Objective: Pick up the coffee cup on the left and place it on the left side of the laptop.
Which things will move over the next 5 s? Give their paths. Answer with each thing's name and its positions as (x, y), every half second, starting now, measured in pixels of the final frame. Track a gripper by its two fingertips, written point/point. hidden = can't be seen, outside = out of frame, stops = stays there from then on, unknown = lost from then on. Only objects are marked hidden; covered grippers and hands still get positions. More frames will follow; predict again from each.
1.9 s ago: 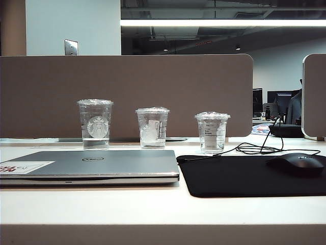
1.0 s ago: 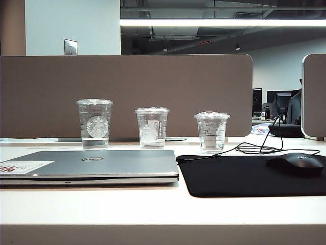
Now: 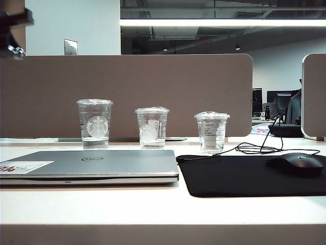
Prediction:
tall clear Starbucks cup: (95, 124) (95, 124) (95, 124) (95, 124) (95, 124) (96, 124) (98, 124) (100, 124) (102, 124) (103, 117) (97, 97)
robot's left gripper: (20, 50)/(22, 49) (45, 74)/(47, 74) (65, 104)/(88, 99) (69, 116)/(102, 109) (76, 122)/(108, 115) (79, 131)/(110, 125) (85, 132)/(114, 126) (88, 133)/(116, 127) (95, 131)/(111, 128) (97, 131)/(111, 128) (96, 93)/(110, 92)

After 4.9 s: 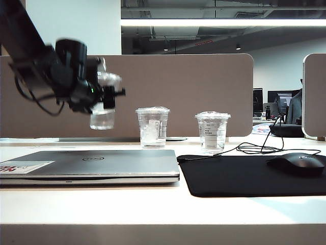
tall clear Starbucks cup: (103, 100) (82, 88) (52, 79) (9, 85) (3, 105) (0, 119) (0, 128) stops
robot's left gripper: (98, 105)/(112, 104) (90, 80)/(104, 79) (48, 79)/(66, 78) outside/(20, 88) outside outside/(1, 121) outside/(3, 134) outside/(15, 129) outside outside outside

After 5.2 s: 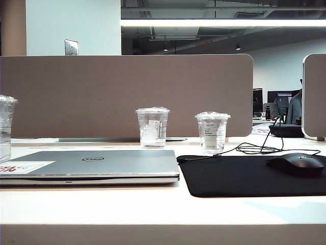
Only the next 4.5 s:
robot's right gripper: outside outside outside outside outside (264, 4)/(264, 4) outside outside outside outside

